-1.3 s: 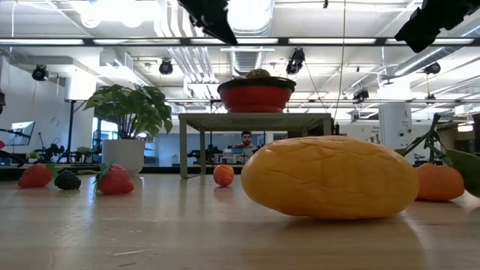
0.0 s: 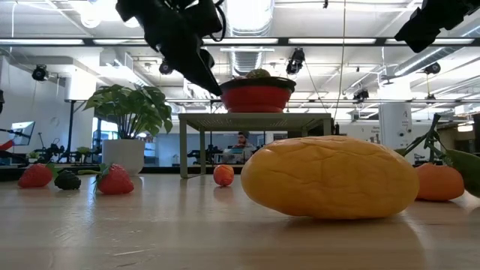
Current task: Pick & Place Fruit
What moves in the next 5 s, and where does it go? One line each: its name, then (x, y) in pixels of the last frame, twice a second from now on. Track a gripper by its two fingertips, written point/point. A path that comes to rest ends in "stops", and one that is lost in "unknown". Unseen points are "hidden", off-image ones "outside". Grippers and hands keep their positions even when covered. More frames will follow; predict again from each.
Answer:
small red-orange peach: (223, 175) (223, 175) (223, 175) (223, 175) (228, 149) (233, 122) (228, 70) (222, 54) (225, 71) hidden hidden
robot's left gripper: (216, 92)/(210, 87) (220, 119)/(214, 117) (222, 152)/(213, 153) (224, 171)/(214, 175) (225, 175)/(216, 179) (228, 156)/(223, 157) (231, 60)/(233, 61) (213, 59)/(218, 59) (225, 75)/(229, 74) (225, 80)/(229, 80) (221, 83)/(227, 83)

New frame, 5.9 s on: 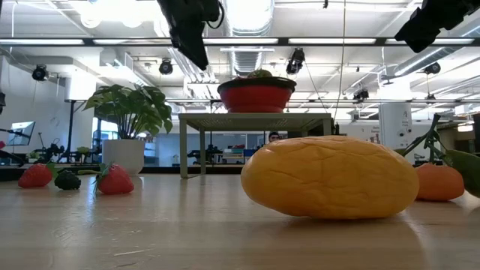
dark blackberry: hidden hidden hidden hidden hidden hidden hidden hidden hidden (192, 88) (204, 80)
robot's left gripper: (202, 67)/(203, 64) (175, 69)/(168, 61) (153, 97)/(143, 90) (124, 121)/(114, 119) (114, 142)/(106, 145) (112, 156)/(102, 160) (114, 165)/(102, 169) (112, 174)/(100, 179) (109, 175)/(101, 178) (154, 131)/(149, 133) (228, 51)/(230, 51)

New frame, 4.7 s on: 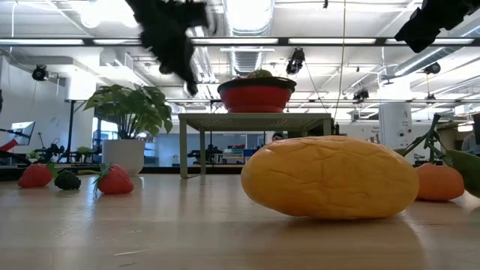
dark blackberry: (192, 88) (212, 74) (226, 71) (229, 76) (229, 76) hidden hidden hidden hidden hidden hidden
robot's left gripper: (193, 90)/(192, 91) (224, 53)/(227, 52) (225, 70)/(228, 68) (227, 76)/(231, 74) (227, 76)/(230, 74) (226, 76)/(231, 75) (223, 72)/(230, 69) (208, 64)/(211, 59) (165, 61)/(164, 53) (120, 54)/(111, 41) (86, 116)/(74, 114)

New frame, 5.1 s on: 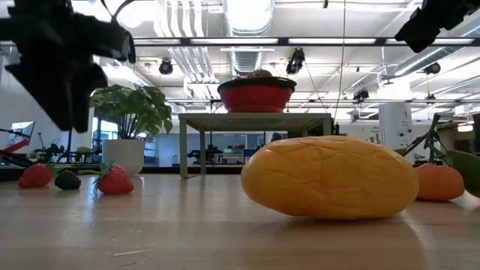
dark blackberry: (67, 181) (67, 181) (67, 181) (76, 178) (150, 109) (217, 50) (225, 66) (226, 73) hidden hidden hidden
robot's left gripper: (83, 127)/(71, 125) (74, 159)/(61, 161) (75, 177)/(65, 180) (78, 180)/(71, 182) (164, 112)/(162, 115) (228, 37)/(231, 38) (225, 70)/(229, 68) (225, 75)/(229, 74) (224, 80)/(228, 79) (211, 74)/(214, 73) (155, 83)/(153, 80)

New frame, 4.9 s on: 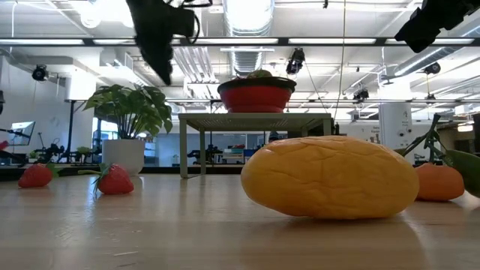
red strawberry: (37, 175) (37, 175) (37, 175) (37, 175) (37, 175) (37, 175) (37, 176) (36, 176) (106, 141) (169, 107) (194, 91)
robot's left gripper: (168, 83)/(168, 79) (93, 86)/(88, 82) (51, 111)/(51, 113) (43, 139)/(45, 142) (31, 165)/(33, 170) (32, 178)/(35, 184) (43, 176)/(48, 182) (36, 177)/(39, 181) (73, 165)/(76, 167) (201, 80)/(208, 76) (219, 50)/(225, 45)

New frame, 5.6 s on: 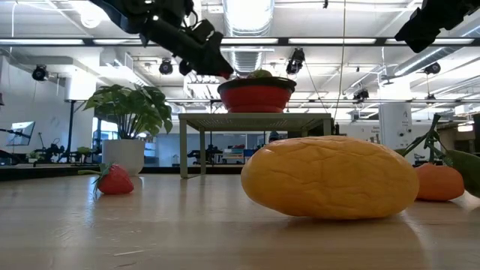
red strawberry: (224, 71) (228, 77) (230, 80) hidden hidden hidden hidden hidden hidden hidden hidden
robot's left gripper: (224, 72)/(229, 70) (227, 79)/(233, 77) (227, 79)/(233, 77) (225, 71)/(232, 69) (224, 37)/(228, 31) (216, 5)/outside (185, 19)/(163, 5) (160, 93)/(139, 85) (123, 153)/(107, 151) (120, 173)/(104, 175) (123, 179)/(110, 183)

